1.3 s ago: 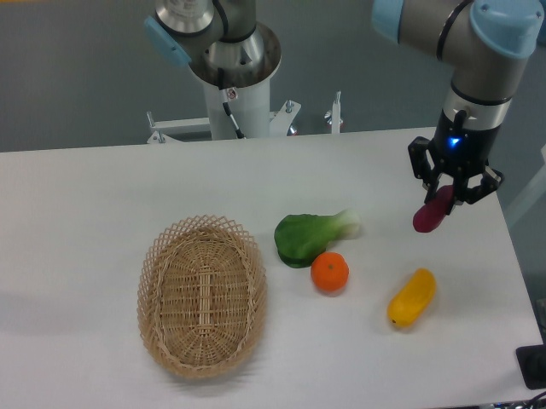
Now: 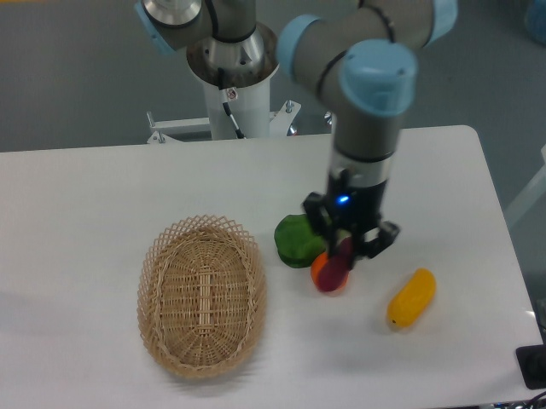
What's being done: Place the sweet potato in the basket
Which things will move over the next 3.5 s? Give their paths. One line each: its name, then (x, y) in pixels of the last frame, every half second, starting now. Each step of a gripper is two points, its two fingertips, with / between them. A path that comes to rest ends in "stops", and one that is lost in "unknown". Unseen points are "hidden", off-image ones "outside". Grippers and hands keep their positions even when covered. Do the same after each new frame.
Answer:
purple sweet potato: (336, 267) (255, 291) (219, 298) (211, 304) stops
gripper: (352, 262)/(339, 257) (258, 290)/(246, 285) (221, 302)/(211, 296) (217, 306)/(208, 300) (216, 306)/(206, 298) (221, 310)/(201, 294) (239, 311)/(202, 286) (286, 312)/(239, 292)

